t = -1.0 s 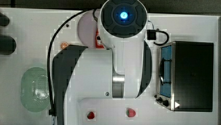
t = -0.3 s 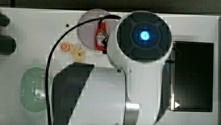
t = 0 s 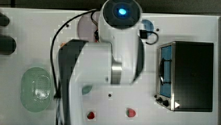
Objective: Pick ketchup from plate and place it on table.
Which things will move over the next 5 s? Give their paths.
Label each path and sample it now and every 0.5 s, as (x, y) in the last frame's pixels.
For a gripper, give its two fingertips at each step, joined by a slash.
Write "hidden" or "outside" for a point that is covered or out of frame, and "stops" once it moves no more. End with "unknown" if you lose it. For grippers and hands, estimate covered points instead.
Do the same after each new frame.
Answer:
red ketchup bottle: (101, 35) hidden hidden hidden hidden hidden hidden hidden (119, 23) (122, 51) (119, 64)
gripper: (119, 56)/(103, 42) (113, 51)/(98, 45) (114, 43)/(100, 41) (111, 38)/(97, 37) (109, 35)/(95, 34) (106, 33)/(97, 33) (107, 37)/(98, 37) (113, 29)/(101, 28) (130, 42)/(117, 40) (131, 66)/(120, 64) (124, 74)/(115, 72)

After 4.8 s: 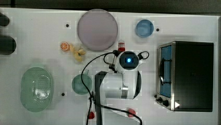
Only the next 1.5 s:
red ketchup bottle: (119, 61) (118, 68) hidden (118, 68)
gripper: (126, 72)/(117, 69) (125, 76)/(113, 72) (127, 64)/(113, 59) (133, 44)/(117, 31)

